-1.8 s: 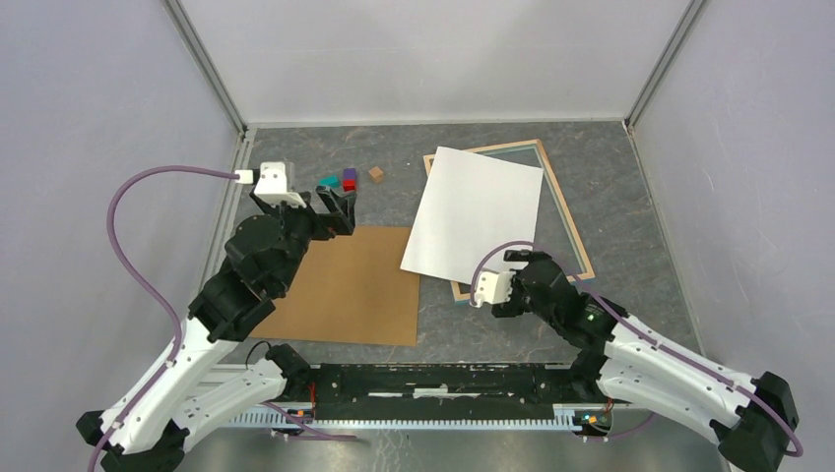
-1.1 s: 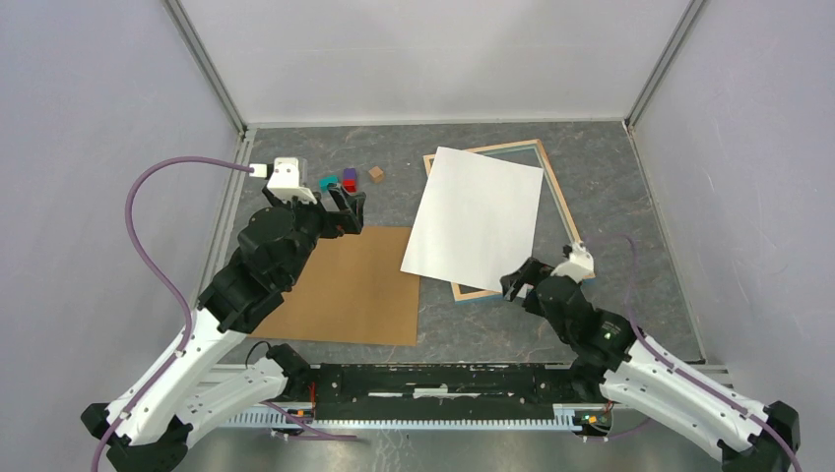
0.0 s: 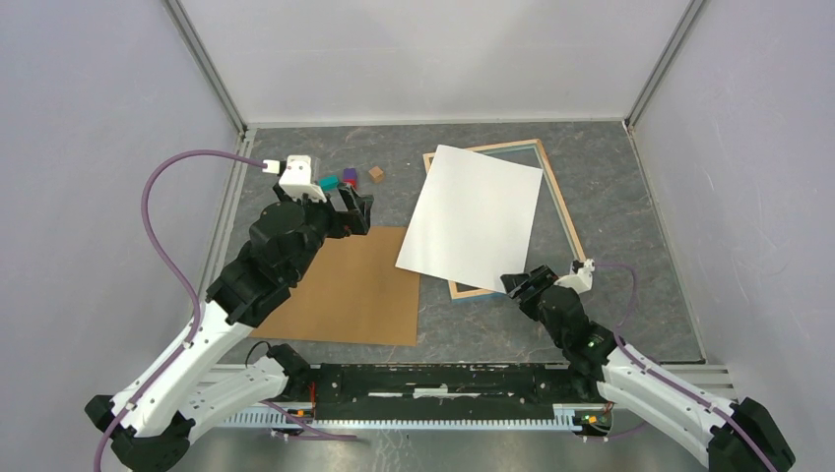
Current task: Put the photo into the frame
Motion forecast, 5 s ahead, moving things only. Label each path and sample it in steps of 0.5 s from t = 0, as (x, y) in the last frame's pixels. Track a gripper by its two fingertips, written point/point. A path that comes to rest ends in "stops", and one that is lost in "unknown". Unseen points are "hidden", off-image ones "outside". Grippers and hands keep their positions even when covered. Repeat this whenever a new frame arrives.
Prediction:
white photo sheet: (474, 215) (469, 212) (471, 207) (483, 216) (495, 226) (499, 228) (501, 227) (499, 222) stops
robot's right gripper: (503, 276)/(518, 290) (504, 272)/(514, 281) (510, 272)/(510, 272) (551, 251)/(551, 251) (573, 252)/(573, 252) (584, 250)/(584, 250) (573, 246)/(573, 246) (569, 237)/(569, 237) (571, 228)/(571, 228) (563, 241)/(563, 241) (549, 249)/(572, 250)

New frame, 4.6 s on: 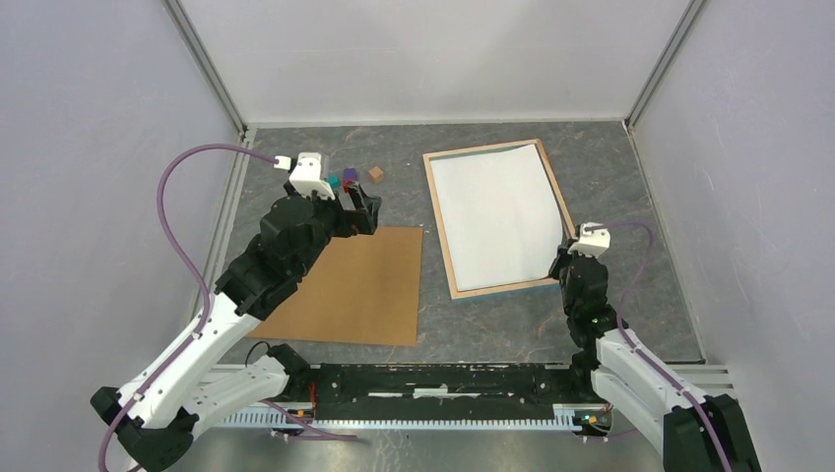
brown backing board: (338, 282) (338, 282) (338, 282) (338, 282) (338, 282) (338, 282) (338, 282) (334, 278) (350, 270) (391, 267) (405, 273)
robot's left gripper: (339, 196)/(378, 197) (342, 197)/(381, 198) (353, 201)/(392, 203) (343, 198)/(382, 198) (247, 231)/(274, 205) (249, 243)/(272, 217) (258, 245)/(277, 219) (263, 236)/(277, 209) (281, 226)/(289, 199) (317, 226)/(324, 199) (328, 233)/(334, 205)
robot's right gripper: (560, 246)/(560, 246) (548, 250)/(579, 251) (511, 262)/(546, 260) (443, 283)/(471, 276) (404, 260)/(432, 255) (407, 262)/(435, 256) (400, 262)/(428, 258) (389, 256)/(416, 257) (401, 252)/(431, 252) (443, 237)/(473, 242) (460, 249)/(487, 244)

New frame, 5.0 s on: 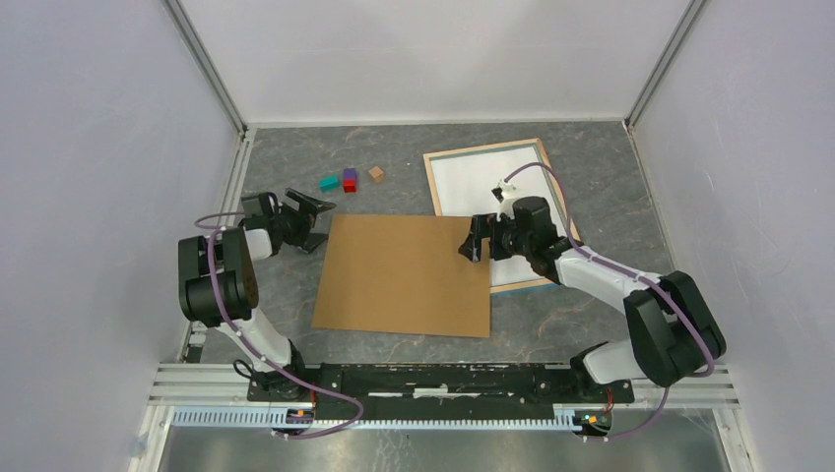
brown backing board: (406, 274) (409, 276) (411, 278) (412, 280) (411, 279) (411, 269) (431, 235) (488, 169) (520, 144) (507, 160) (512, 194)
robot's left gripper: (328, 234)/(335, 206) (331, 239)/(338, 211) (331, 242)/(338, 213) (333, 242)/(341, 213) (335, 239)/(343, 211) (335, 228)/(350, 203) (283, 219)/(306, 191) (276, 227)/(300, 198) (308, 221)/(331, 195) (369, 231)/(379, 203) (384, 231)/(380, 193)
robot's right gripper: (460, 249)/(487, 244) (476, 257)/(502, 252) (476, 272)/(495, 270) (475, 268)/(488, 270) (478, 267)/(486, 269) (484, 258)/(484, 258) (483, 224)/(483, 224) (501, 149)/(501, 149) (520, 114)/(520, 114) (495, 151)/(495, 151) (494, 203)/(494, 203)

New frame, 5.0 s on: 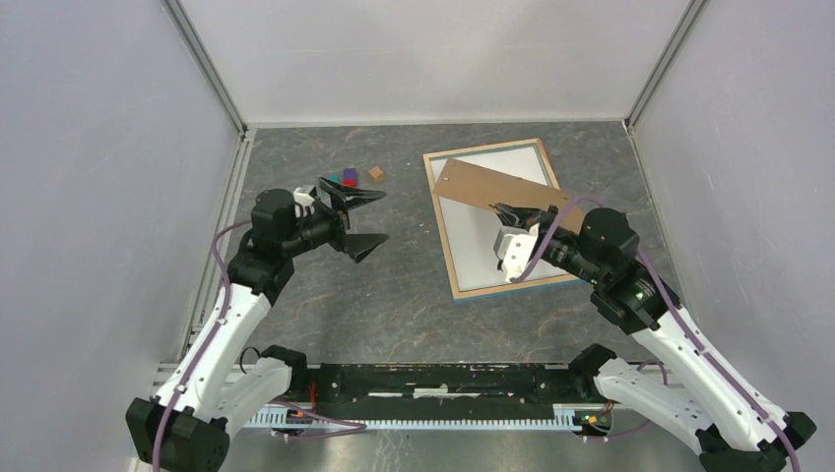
brown backing board: (513, 197) (517, 207) (516, 213) (510, 207) (479, 173) (450, 146) (428, 157) (424, 177) (425, 182) (427, 186) (430, 188)
robot's left gripper: (388, 234)/(385, 195) (451, 243)/(457, 207) (478, 245)/(483, 229) (473, 238)/(477, 226) (461, 208)/(461, 208) (407, 176)/(407, 176) (409, 197)/(409, 197) (402, 226)/(402, 226) (401, 234)/(401, 234) stops
robot's right gripper: (495, 205)/(495, 205) (500, 225)/(500, 225) (501, 235)/(501, 235) (497, 231)/(497, 231) (486, 211)/(486, 211) (459, 195)/(463, 176) (468, 227)/(494, 191) (479, 258)/(510, 246) (488, 251)/(505, 259) (491, 238)/(495, 246) (489, 230)/(490, 237)

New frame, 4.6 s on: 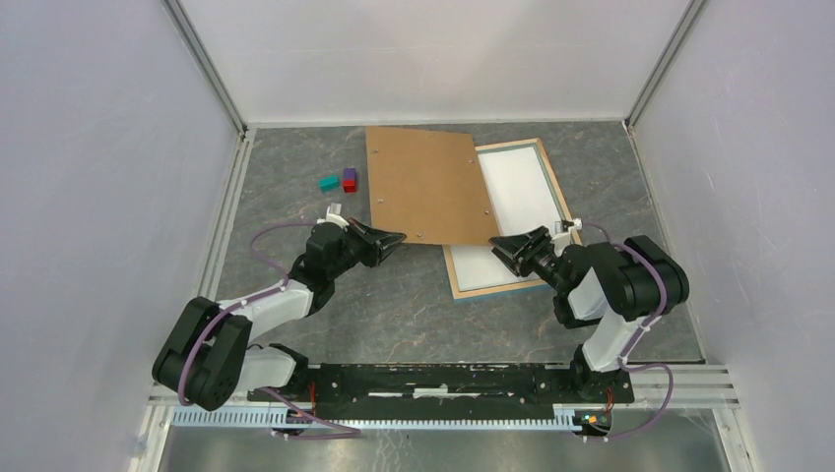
brown backing board: (428, 186) (431, 189) (443, 178) (472, 198) (482, 200) (493, 202) (500, 208) (506, 211) (510, 207) (514, 204) (500, 209)
robot's left gripper: (405, 236)/(405, 236) (407, 239)/(407, 239) (400, 270)/(409, 249) (372, 274)/(393, 255) (396, 217)/(422, 206) (415, 218)/(440, 207) (416, 231)/(436, 209) (423, 218)/(442, 197) (430, 227)/(449, 206) stops
robot's right gripper: (491, 238)/(493, 248) (490, 228)/(491, 233) (506, 222)/(506, 222) (531, 233)/(531, 233) (548, 234)/(548, 234) (558, 233)/(558, 233) (562, 245)/(562, 245) (571, 244)/(571, 244) (579, 232)/(579, 232) (584, 234)/(584, 234) (577, 237)/(577, 237)

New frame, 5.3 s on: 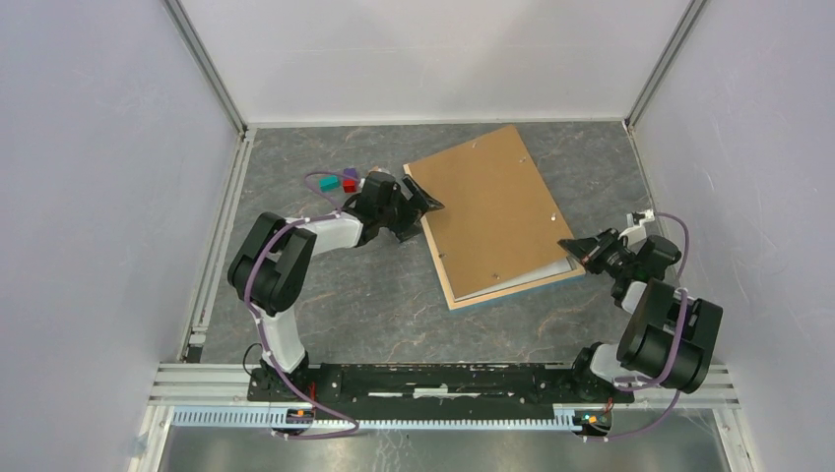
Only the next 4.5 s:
robot's left gripper: (423, 228)/(442, 206) (418, 235)/(437, 213) (417, 233)/(436, 211) (417, 233)/(436, 211) (417, 233)/(436, 211) (417, 233)/(436, 211) (417, 233)/(436, 211) (414, 233)/(433, 211) (400, 234)/(423, 215) (409, 238)/(434, 221)
robot's right gripper: (561, 243)/(561, 243) (545, 245)/(551, 250) (555, 237)/(555, 237) (554, 242)/(554, 242) (554, 237)/(554, 237) (556, 230)/(556, 230) (558, 237)/(558, 237) (545, 247)/(550, 250) (558, 238)/(584, 244) (540, 210)/(557, 213)

